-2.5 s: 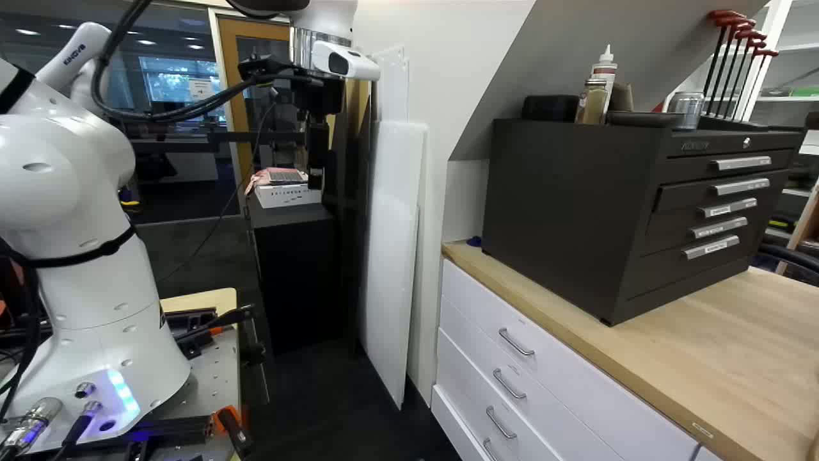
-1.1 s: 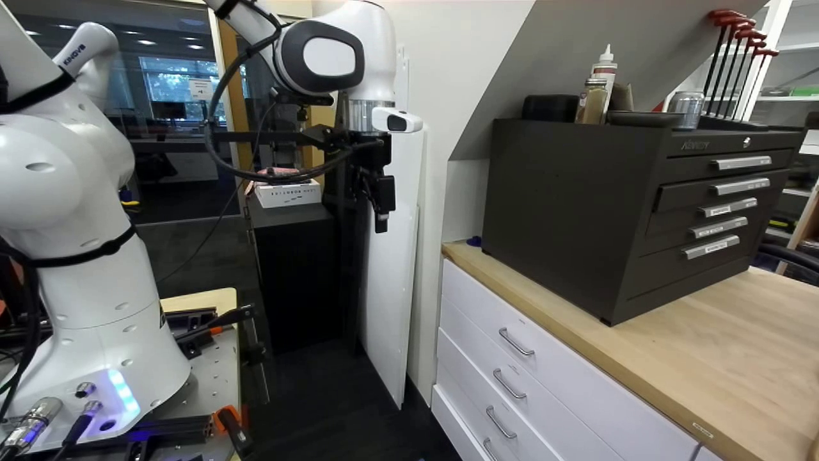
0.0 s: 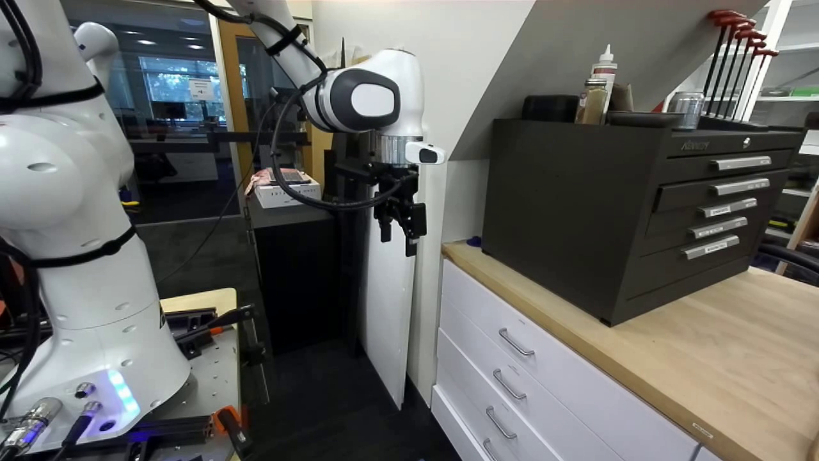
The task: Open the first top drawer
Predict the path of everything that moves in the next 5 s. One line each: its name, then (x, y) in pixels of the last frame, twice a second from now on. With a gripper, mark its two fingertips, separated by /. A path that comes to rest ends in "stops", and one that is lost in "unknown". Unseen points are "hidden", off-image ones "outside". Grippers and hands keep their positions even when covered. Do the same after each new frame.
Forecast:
gripper: (411, 253)/(388, 241) (447, 284)/(418, 273) (478, 299)/(444, 289) (481, 299)/(446, 290) (486, 310)/(450, 305) (498, 325)/(461, 324) (500, 327)/(464, 327) (501, 336)/(466, 339) (505, 333)/(472, 342) stops

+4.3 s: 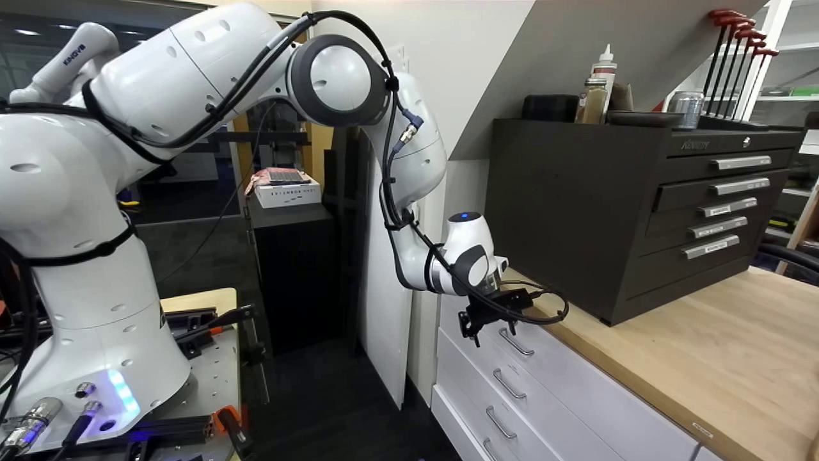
gripper: (512, 332)/(480, 344) (512, 337)/(480, 349) (499, 325)/(471, 339) (505, 325)/(479, 340) (509, 327)/(483, 344) (513, 332)/(486, 348) (514, 333)/(487, 349) (518, 347)/(489, 362) (519, 348)/(494, 361) (519, 348)/(507, 354) (517, 348)/(514, 350)

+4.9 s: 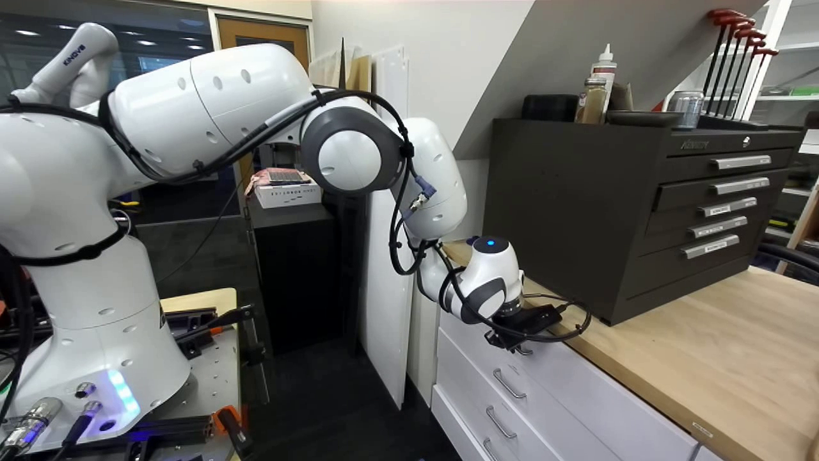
white drawer with metal handle: (553, 374) (553, 374) (552, 374) (549, 375) (546, 375) (535, 376) stops
gripper: (517, 348)/(514, 350) (517, 348)/(513, 350) (515, 348)/(512, 351) (511, 350)/(507, 352) (508, 351)/(504, 353) (484, 360)/(481, 362) (480, 360)/(470, 366) (491, 324)/(465, 337) (501, 298)/(465, 305) (504, 303)/(466, 299) (513, 305)/(477, 296)

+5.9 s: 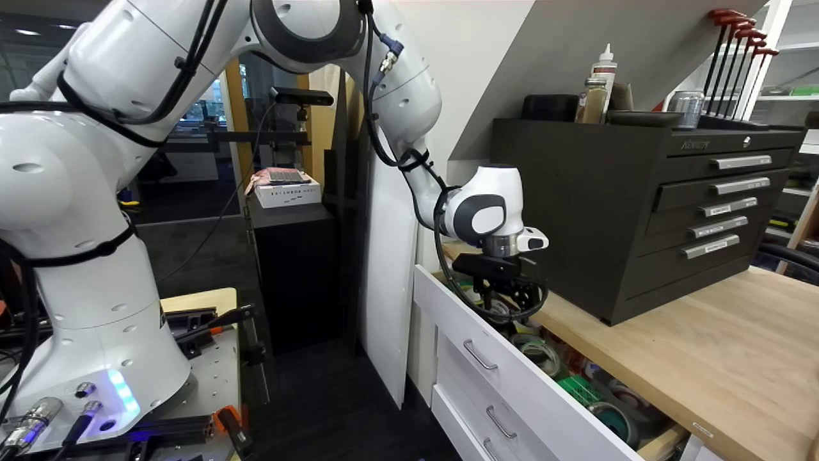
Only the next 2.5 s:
gripper: (525, 321)/(491, 310) (536, 329)/(501, 318) (544, 341)/(509, 328) (541, 358)/(507, 342) (537, 361)/(503, 344) (523, 370)/(490, 351)

